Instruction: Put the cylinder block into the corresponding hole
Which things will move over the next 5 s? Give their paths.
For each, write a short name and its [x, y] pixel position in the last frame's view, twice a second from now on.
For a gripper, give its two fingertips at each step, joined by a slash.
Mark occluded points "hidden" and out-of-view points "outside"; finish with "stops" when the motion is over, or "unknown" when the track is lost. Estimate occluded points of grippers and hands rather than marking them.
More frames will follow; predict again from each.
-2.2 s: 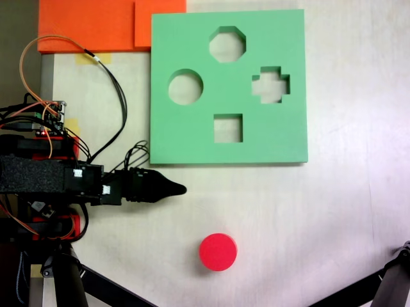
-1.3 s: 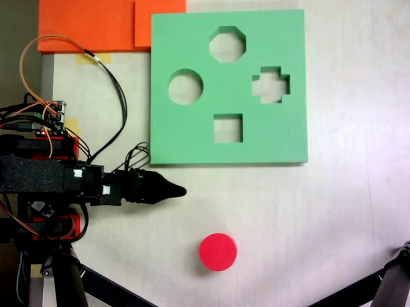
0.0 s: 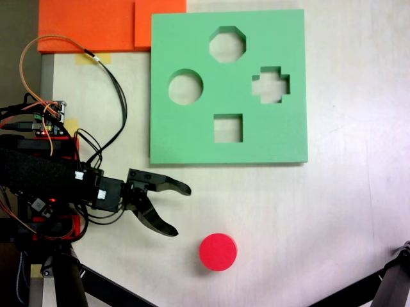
red cylinder block: [218, 252] [218, 252] [218, 252] [218, 252] [220, 252] [232, 248] [242, 243] [245, 241] [236, 230] [224, 189] [215, 121]
gripper: [188, 221]/[185, 198] [178, 241]/[179, 206] [191, 252]/[192, 210] [218, 266]/[218, 224] [229, 267]/[230, 225] [243, 260]/[242, 229] [242, 256]/[241, 225] [256, 264]/[257, 229] [253, 256]/[253, 228] [236, 206]/[237, 178] [225, 78]/[206, 68]

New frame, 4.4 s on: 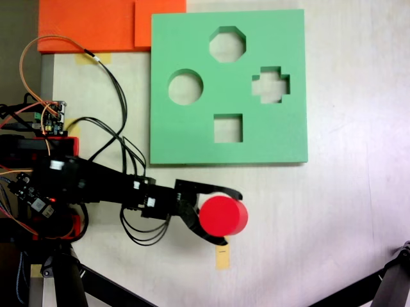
red cylinder block: [224, 216] [218, 126] [202, 101] [185, 76] [185, 75] [189, 73] [186, 75] [183, 78] [187, 76] [190, 74] [191, 76]
gripper: [235, 231]/[240, 203] [234, 93]/[216, 79] [210, 85]/[186, 82] [205, 74]/[181, 74] [205, 73]/[181, 74] [209, 69]/[185, 70] [204, 75]/[178, 77] [204, 77]/[177, 80] [209, 74]/[182, 76] [209, 72]/[184, 73] [211, 79]/[175, 83]

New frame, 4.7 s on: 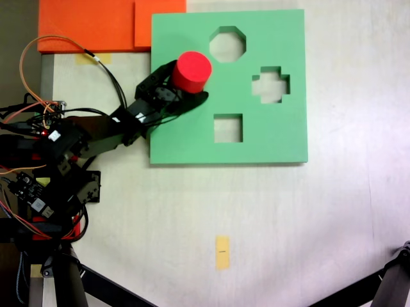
red cylinder block: [192, 74] [190, 77] [190, 78] [191, 77] [187, 78] [182, 82] stops
gripper: [209, 74]/[182, 76] [205, 83]/[170, 86] [213, 68]/[179, 69] [214, 62]/[188, 64] [203, 69]/[178, 70] [198, 77]/[173, 79] [181, 87]/[160, 81] [218, 128]/[206, 127] [195, 180]/[173, 181] [184, 187]/[160, 187] [184, 189]/[159, 187]

